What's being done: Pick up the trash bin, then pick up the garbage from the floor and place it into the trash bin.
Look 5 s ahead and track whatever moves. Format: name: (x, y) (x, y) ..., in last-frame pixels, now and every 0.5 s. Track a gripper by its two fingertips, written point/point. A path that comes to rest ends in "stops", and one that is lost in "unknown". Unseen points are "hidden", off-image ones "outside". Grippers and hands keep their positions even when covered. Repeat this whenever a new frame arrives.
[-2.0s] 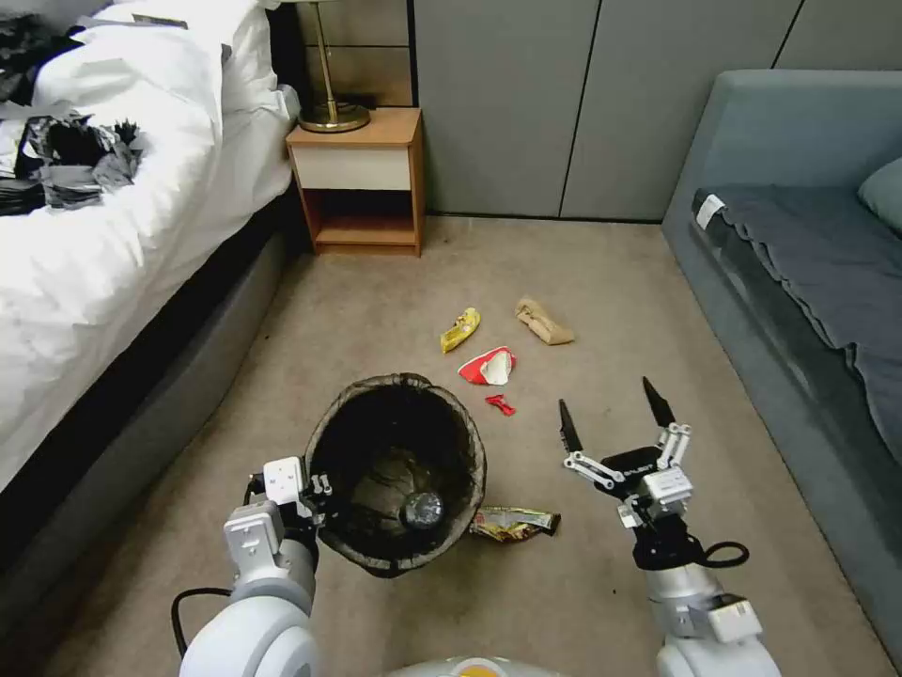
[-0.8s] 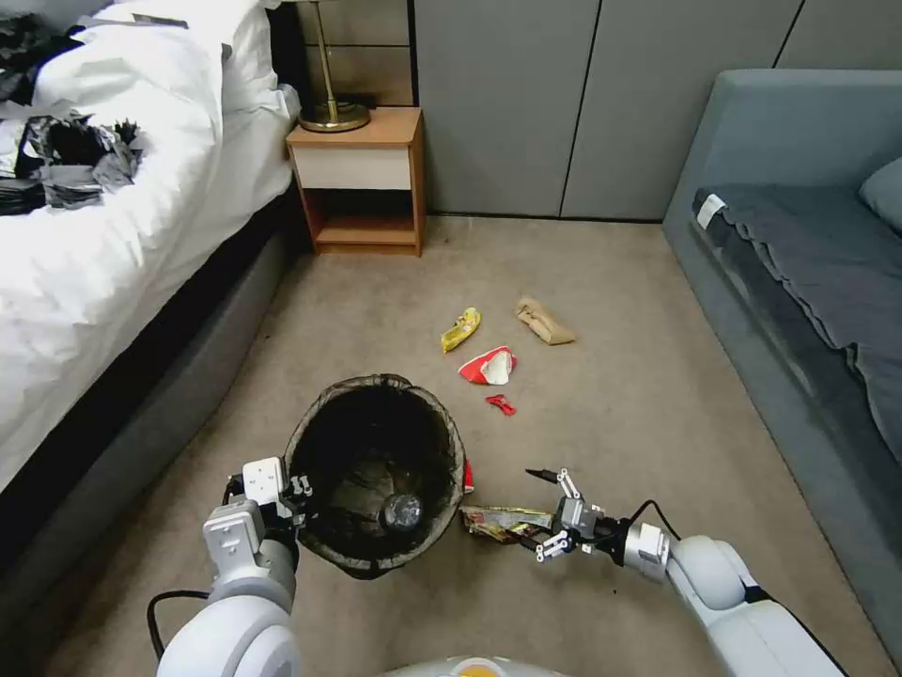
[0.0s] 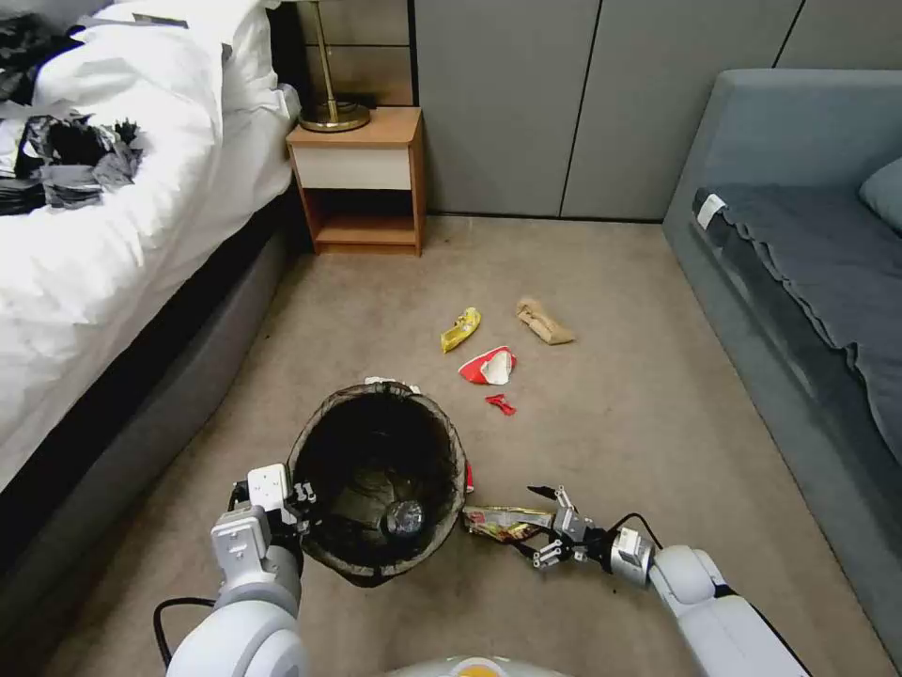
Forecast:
black lined trash bin: (376, 482) (376, 482) (377, 482) (379, 482) (382, 484) (388, 488) stops
gold foil snack wrapper: (509, 523) (509, 523) (505, 510) (502, 497) (496, 453) (488, 387) (466, 348) (388, 414) (381, 443) (390, 483) (386, 499)
robot's left gripper: (297, 469)/(297, 469) (298, 469)/(298, 469) (299, 472)/(299, 472) (300, 469)/(301, 469) (301, 469)/(301, 469) (306, 473)/(306, 472) (315, 473)/(316, 473) stops
robot's right gripper: (529, 489)/(510, 539) (532, 499)/(512, 545) (522, 519)/(510, 543) (522, 522)/(522, 522) (527, 502)/(526, 502) (534, 408)/(534, 408) (448, 408)/(448, 408) (386, 474)/(386, 474) (411, 471)/(406, 478) (431, 461)/(399, 503) (436, 454)/(390, 516)

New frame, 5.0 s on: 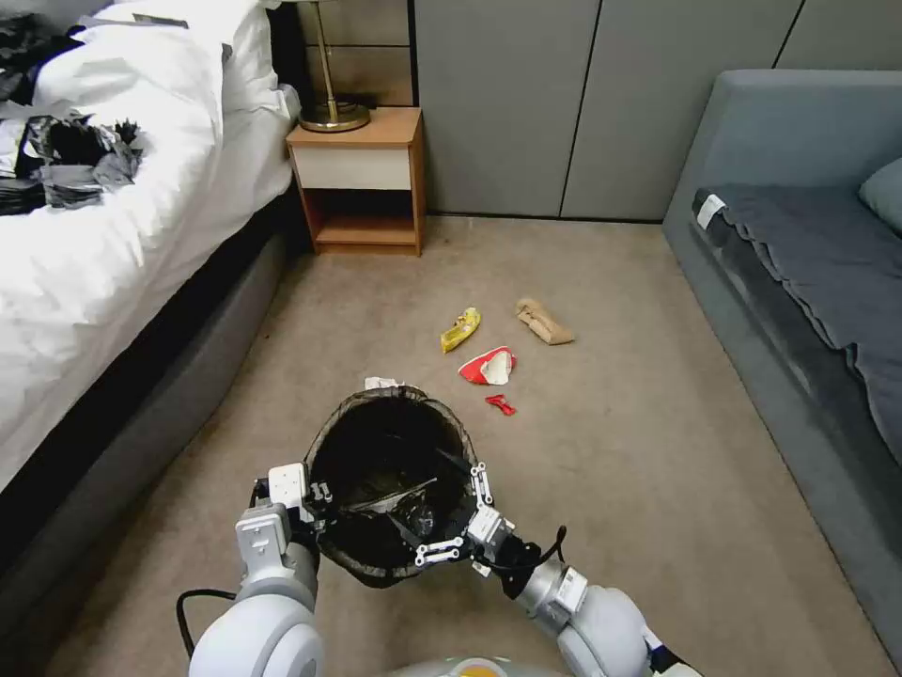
black lined trash bin: (390, 485) (378, 487) (368, 481) (363, 475) (360, 469) (359, 466) (360, 465) (361, 464) (359, 463) (350, 451) (350, 452)
gold foil snack wrapper: (386, 499) (374, 502) (365, 496) (361, 490) (358, 483) (357, 480) (358, 479) (359, 478) (358, 477) (351, 465) (351, 467)
large flattened red paper cup: hidden (438, 472) (438, 472) (438, 472) (438, 472) (436, 495) (433, 532) (430, 570) stops
small red wrapper: (500, 405) (500, 405) (500, 405) (500, 405) (500, 405) (501, 421) (503, 449) (505, 477) stops
robot's left gripper: (313, 469)/(314, 469) (303, 470)/(304, 470) (291, 466)/(291, 466) (282, 458)/(282, 458) (278, 456)/(279, 456) (281, 458)/(281, 458) (282, 456)/(282, 456) (283, 455)/(284, 455) (281, 453)/(282, 453) (270, 443)/(270, 443) (269, 441)/(269, 441)
robot's right gripper: (436, 454)/(390, 516) (488, 368)/(419, 426) (593, 404)/(517, 427) (594, 408)/(522, 428) (588, 389)/(517, 411) (594, 389)/(522, 408) (597, 387)/(524, 406) (594, 386)/(521, 408) (594, 376)/(525, 401) (529, 377)/(488, 418) (463, 465)/(445, 520)

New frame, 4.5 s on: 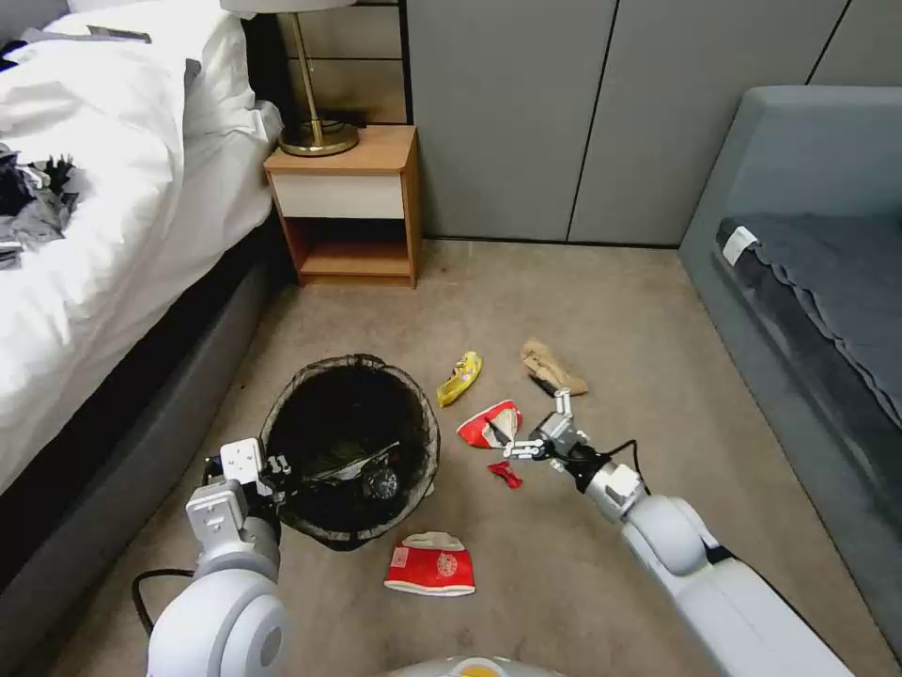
black lined trash bin: (350, 451) (350, 452) (351, 452) (352, 453) (353, 454) (356, 456) (358, 456) (358, 455) (358, 454) (362, 457) (371, 467)
gold foil snack wrapper: (351, 465) (351, 467) (351, 468) (352, 468) (353, 469) (355, 471) (357, 472) (357, 471) (357, 469) (360, 472) (366, 478)
large flattened red paper cup: (430, 566) (430, 566) (430, 566) (430, 566) (429, 565) (425, 554) (433, 530) (460, 486) (486, 442) (492, 387) (420, 387)
robot's left gripper: (270, 443)/(270, 443) (269, 441)/(269, 441) (271, 443)/(271, 443) (272, 446)/(272, 446) (273, 447)/(274, 446) (281, 447)/(281, 447) (280, 449)/(280, 449) (278, 446)/(279, 446) (277, 444)/(277, 444) (280, 444)/(281, 444) (295, 454)/(295, 454)
robot's right gripper: (529, 377)/(488, 418) (463, 465)/(445, 520) (447, 510)/(435, 571) (441, 515)/(430, 574) (447, 523)/(435, 577) (447, 525)/(440, 550) (441, 529)/(441, 529) (446, 505)/(446, 506) (492, 465)/(491, 465) (539, 376)/(539, 376) (461, 364)/(460, 364)

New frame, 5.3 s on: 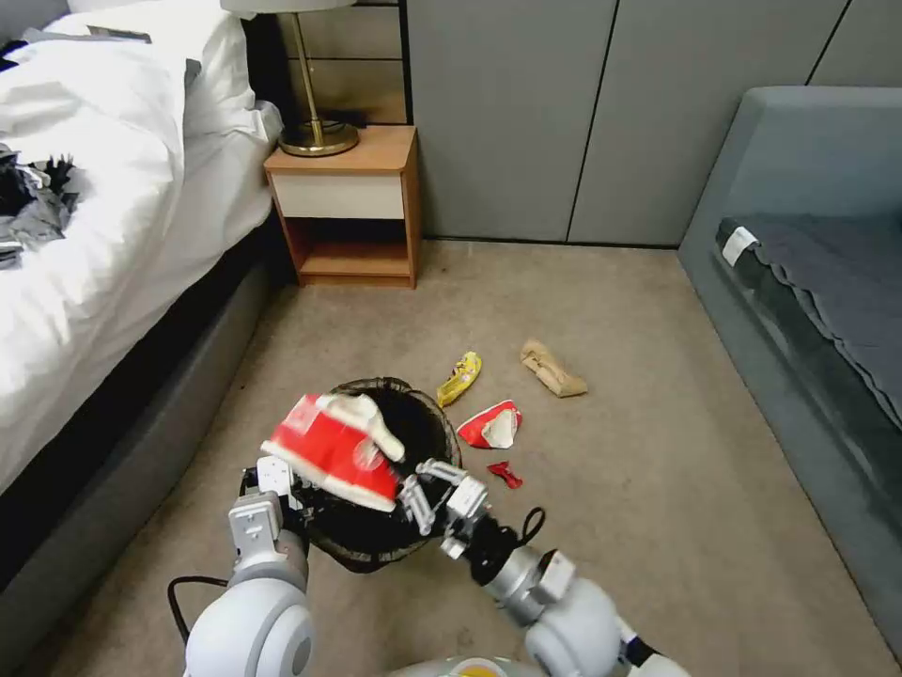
large flattened red paper cup: (335, 451) (337, 457) (358, 446) (368, 457) (375, 465) (370, 463) stops
small red wrapper: (505, 474) (505, 474) (505, 474) (505, 474) (505, 474) (505, 474) (505, 474) (505, 476) (506, 491) (508, 523) (509, 536)
robot's right gripper: (388, 435)/(388, 435) (374, 452)/(374, 453) (394, 441)/(394, 441) (410, 439)/(386, 463) (434, 416)/(381, 467) (533, 338)/(453, 377) (628, 386)/(547, 402) (650, 398)/(571, 409) (647, 394)/(568, 406) (644, 386)/(563, 402) (646, 374)/(563, 392)

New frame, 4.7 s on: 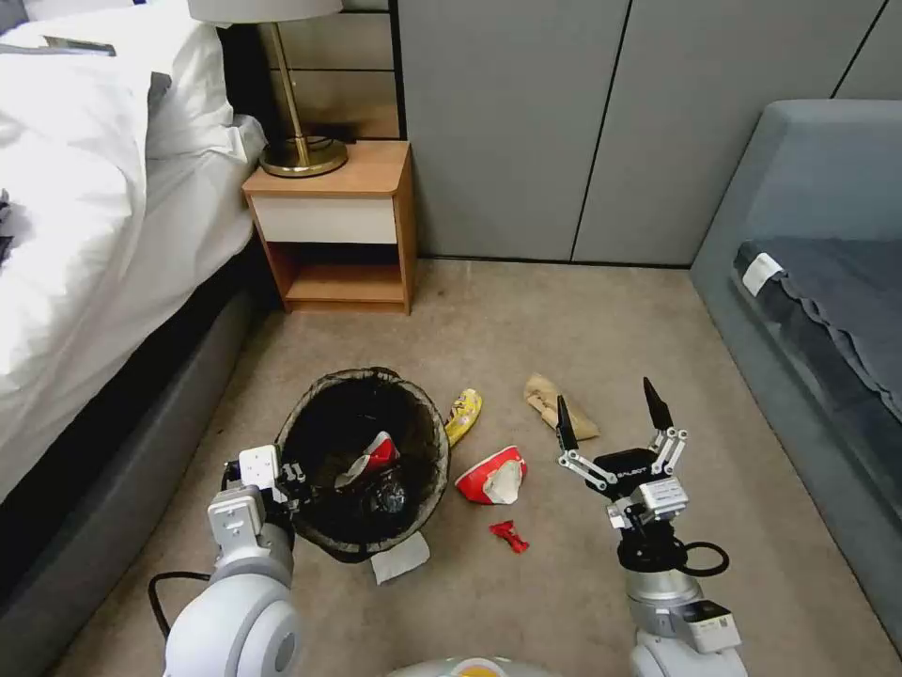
robot's right gripper: (644, 382)/(562, 400) (657, 353)/(571, 371) (647, 329)/(570, 332) (598, 364)/(533, 372) (573, 400)/(515, 411) (557, 427)/(504, 440) (564, 462)/(514, 483) (563, 499)/(517, 523) (544, 510)/(503, 539) (524, 505)/(485, 533) (524, 518)/(485, 546)

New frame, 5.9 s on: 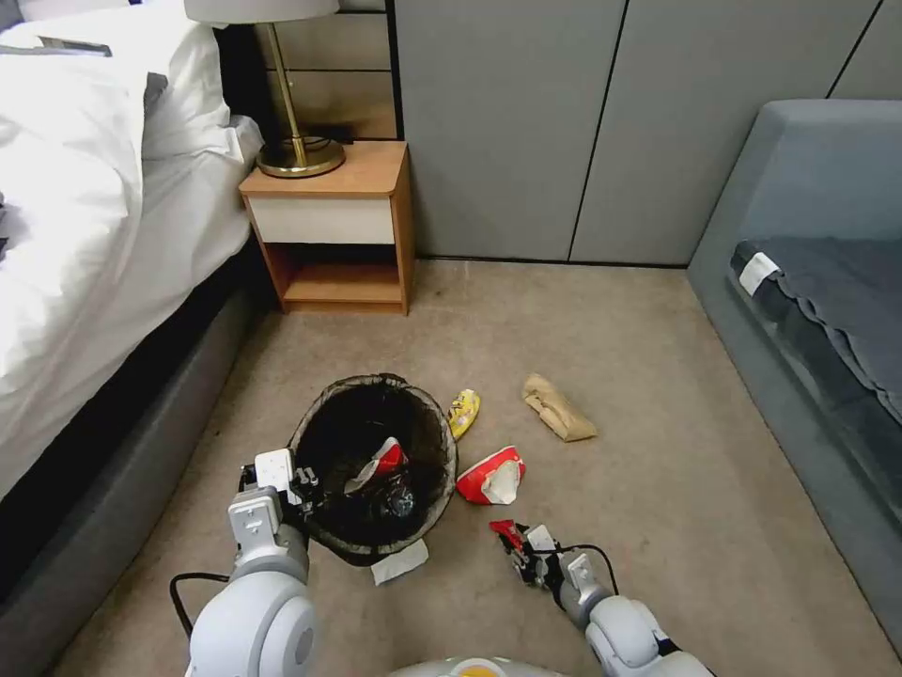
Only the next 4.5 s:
black lined trash bin: (372, 468) (372, 467) (374, 472) (377, 479) (382, 485) (384, 484) (385, 482) (384, 483) (377, 480) (369, 474)
small red wrapper: (507, 533) (507, 529) (507, 472) (480, 410) (414, 404) (379, 441) (401, 470) (413, 491) (409, 488) (403, 482)
robot's right gripper: (518, 531)/(503, 542) (510, 536)/(510, 536) (513, 505)/(513, 505) (493, 381)/(492, 381) (400, 424)/(400, 424) (378, 440)/(376, 442) (400, 430)/(368, 461) (412, 425)/(359, 480) (493, 347)/(418, 390) (579, 399)/(501, 419)

